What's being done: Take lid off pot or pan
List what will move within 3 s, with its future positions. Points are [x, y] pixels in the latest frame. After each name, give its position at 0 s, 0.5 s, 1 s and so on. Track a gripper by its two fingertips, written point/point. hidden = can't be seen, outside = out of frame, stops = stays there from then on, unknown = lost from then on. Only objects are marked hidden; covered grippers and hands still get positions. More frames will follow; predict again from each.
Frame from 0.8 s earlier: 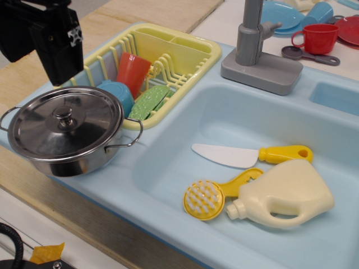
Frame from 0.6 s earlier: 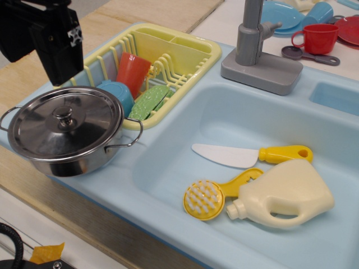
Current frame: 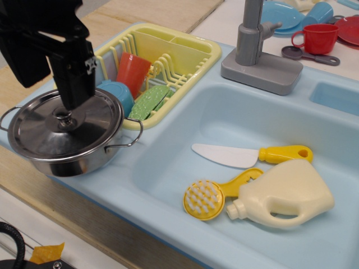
steel pot lid: [66, 123] [66, 123] [66, 124] [67, 124] [74, 106] [94, 61] [105, 34]
black robot gripper: [80, 105]/[35, 83] [81, 118]/[40, 98] [78, 122]/[47, 107] [74, 127]/[54, 117] [80, 111]/[67, 104] [100, 65]/[87, 59] [112, 37]/[100, 31]

